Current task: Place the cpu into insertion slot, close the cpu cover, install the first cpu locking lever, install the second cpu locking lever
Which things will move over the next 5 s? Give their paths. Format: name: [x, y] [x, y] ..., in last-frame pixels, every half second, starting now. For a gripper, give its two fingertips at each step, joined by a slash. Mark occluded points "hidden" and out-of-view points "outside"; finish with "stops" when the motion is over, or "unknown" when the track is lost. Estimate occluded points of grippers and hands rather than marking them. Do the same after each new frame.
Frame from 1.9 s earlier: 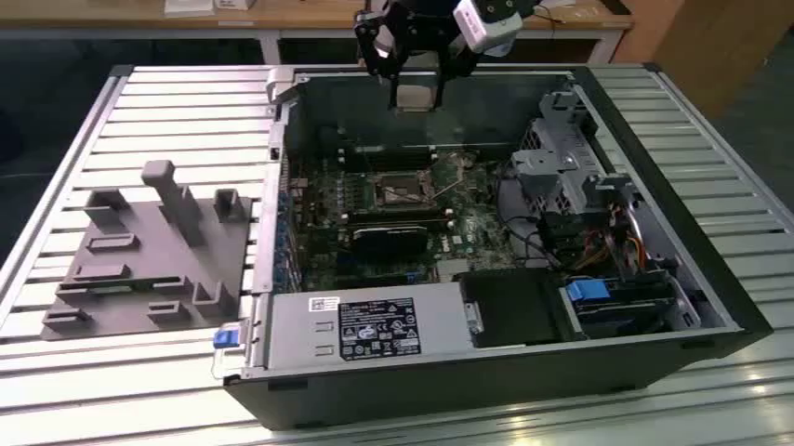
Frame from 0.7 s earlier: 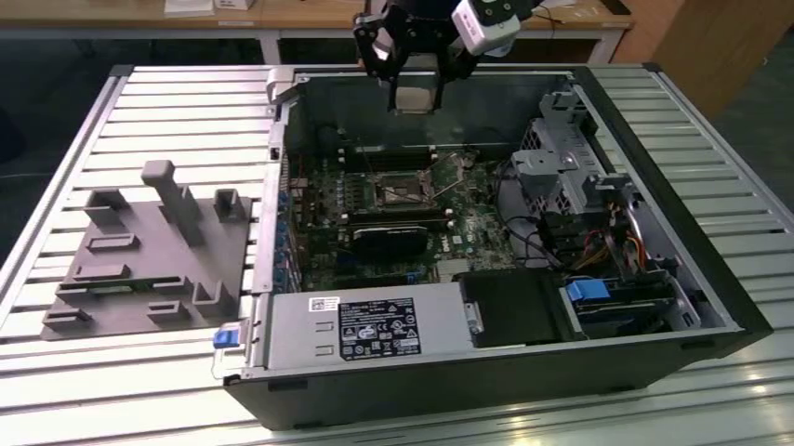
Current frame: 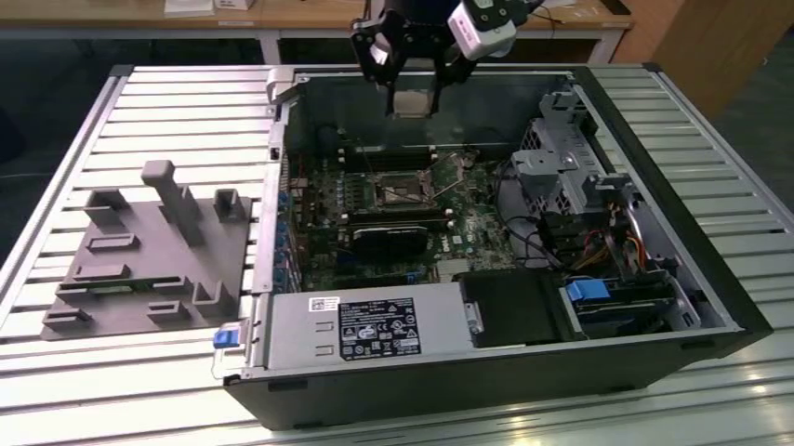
square silver CPU: [411, 104] [410, 108] [409, 111] [409, 114] [409, 119] [409, 123] [409, 127] [409, 131] [409, 136] [409, 140] [409, 144]
gripper: [428, 120]/[392, 120] [427, 123]/[391, 123] [426, 127]/[391, 127] [427, 131]/[391, 128] [427, 135]/[392, 131] [427, 140]/[393, 134] [427, 145]/[394, 137] [427, 150]/[395, 139] [426, 154]/[396, 142] [426, 158]/[397, 144] [426, 162]/[399, 146]

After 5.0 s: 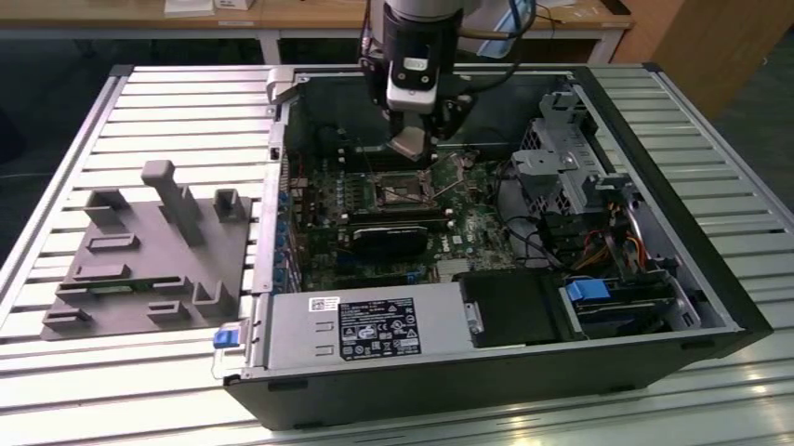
square silver CPU: [409, 144] [409, 146] [409, 149] [409, 151] [409, 155] [410, 158] [411, 160] [412, 164] [412, 167] stops
gripper: [426, 162]/[399, 146] [425, 165]/[400, 148] [424, 168]/[401, 149] [423, 171]/[403, 151] [422, 175]/[404, 154] [421, 178]/[406, 156] [420, 182]/[407, 159] [418, 185]/[408, 162] [417, 189]/[409, 166] [415, 193]/[410, 170] [415, 197]/[410, 174]

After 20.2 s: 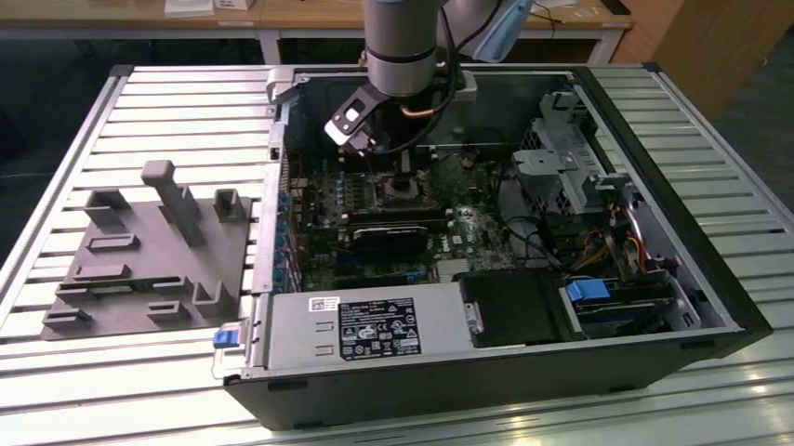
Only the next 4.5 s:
gripper: [402, 191]/[402, 191] [402, 192]/[402, 192] [402, 192]/[402, 192] [402, 193]/[402, 193] [402, 193]/[402, 193] [402, 190]/[402, 190] [403, 184]/[403, 184] [403, 178]/[403, 178] stops

